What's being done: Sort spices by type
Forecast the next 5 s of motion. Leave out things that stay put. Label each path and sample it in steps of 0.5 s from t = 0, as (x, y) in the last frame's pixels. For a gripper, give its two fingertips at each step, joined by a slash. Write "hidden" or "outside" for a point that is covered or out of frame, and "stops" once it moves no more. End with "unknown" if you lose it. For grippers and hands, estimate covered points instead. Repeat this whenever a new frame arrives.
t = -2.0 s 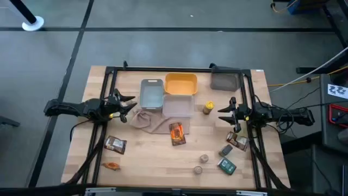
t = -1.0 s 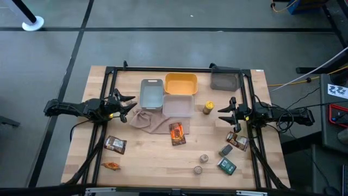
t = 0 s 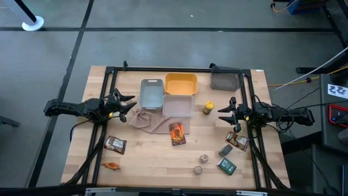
robot's left gripper: (135, 97)/(137, 103) (134, 96)/(136, 101) (127, 87)/(130, 91) (124, 85)/(128, 90) (123, 83)/(128, 89) (122, 92)/(128, 97) (122, 96)/(129, 100) (125, 97)/(132, 101) (123, 101)/(131, 105) (126, 100)/(133, 104) (128, 101)/(133, 104)

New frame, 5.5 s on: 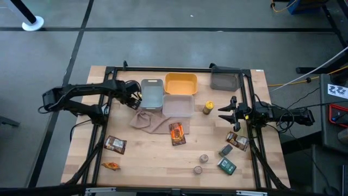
small clear spice jar: hidden hidden (173, 70) (176, 73) (181, 77) hidden hidden hidden hidden (173, 85) (173, 85)
robot's left gripper: (127, 100)/(132, 103) (134, 89)/(138, 92) (160, 69)/(163, 72) (181, 67)/(184, 70) (181, 77)/(184, 81) (172, 81)/(175, 85) (172, 83)/(174, 87) (174, 80)/(177, 86) (176, 74)/(179, 81) (171, 67)/(174, 73) (157, 72)/(160, 78)
robot's right gripper: (218, 116)/(218, 110) (218, 116)/(218, 110) (218, 116)/(218, 110) (219, 115)/(218, 109) (218, 114)/(218, 108) (218, 114)/(218, 108) (218, 114)/(218, 108) (218, 114)/(218, 108) (219, 109)/(219, 103) (221, 106)/(223, 96) (215, 104)/(218, 94)

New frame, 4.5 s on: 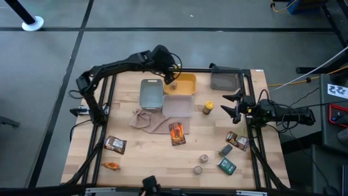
robot's left gripper: (171, 67)/(174, 73) (157, 72)/(160, 78) (153, 75)/(157, 82) stops
robot's right gripper: (221, 106)/(223, 96) (215, 104)/(218, 94) (205, 108)/(209, 99) (204, 109)/(209, 101) (205, 109)/(210, 102) (206, 111)/(211, 103) (207, 113)/(210, 107) (207, 107)/(209, 100) (216, 88)/(219, 82) (220, 75)/(224, 70) (216, 79)/(220, 75)

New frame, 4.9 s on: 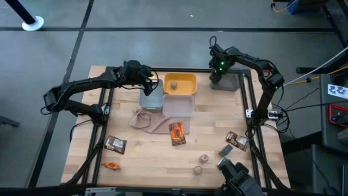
robot's left gripper: (153, 76)/(157, 83) (153, 76)/(157, 83) (153, 76)/(157, 83) (153, 76)/(157, 83) (146, 82)/(150, 88) (143, 86)/(145, 93) (143, 90)/(145, 97) (144, 93)/(146, 101) (145, 97)/(146, 105) (148, 103)/(148, 112) (149, 111)/(148, 119)
robot's right gripper: (216, 79)/(220, 75) (216, 80)/(221, 75) (221, 82)/(226, 75) (227, 81)/(233, 75) (223, 84)/(230, 77) (206, 105)/(209, 94) (194, 128)/(193, 116) (192, 141)/(190, 129) (194, 149)/(191, 137) (191, 152)/(188, 140) (185, 151)/(183, 141)

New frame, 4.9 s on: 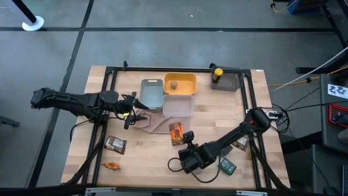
orange and brown spice packet: (177, 134) (177, 134) (177, 134) (176, 132) (176, 133) (176, 134) (175, 134) (167, 133) (164, 133) stops
robot's left gripper: (149, 110)/(148, 118) (150, 114)/(149, 122) (150, 114)/(149, 122) (150, 114)/(149, 122) (150, 114)/(149, 122) (149, 119)/(147, 127) (150, 126)/(147, 135) (161, 131)/(158, 140) (166, 134)/(163, 142) (166, 136)/(165, 140) (165, 138)/(165, 138)
robot's right gripper: (186, 151)/(183, 140) (184, 146)/(182, 137) (181, 143)/(180, 132) (180, 140)/(180, 129) (178, 136)/(179, 132) (178, 137)/(178, 137) (178, 143)/(178, 142) (170, 140)/(170, 140) stops

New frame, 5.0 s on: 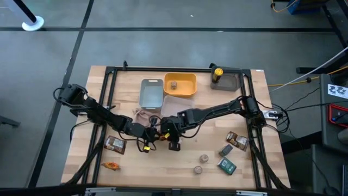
orange and brown spice packet: (164, 132) (165, 130) (162, 102) (154, 87) (149, 85) stops
robot's left gripper: (165, 138)/(165, 138) (167, 131)/(167, 131) (166, 100)/(166, 100) (157, 85)/(158, 85) (152, 84)/(153, 85) (149, 84)/(150, 84) (147, 83)/(149, 84) (147, 83)/(148, 83) (145, 81)/(149, 83) (143, 76)/(147, 78) (141, 79)/(144, 83)
robot's right gripper: (168, 141)/(168, 139) (178, 133)/(178, 128) (187, 125)/(188, 119) (200, 120)/(201, 114) (200, 120)/(201, 115) (199, 123)/(201, 117) stops

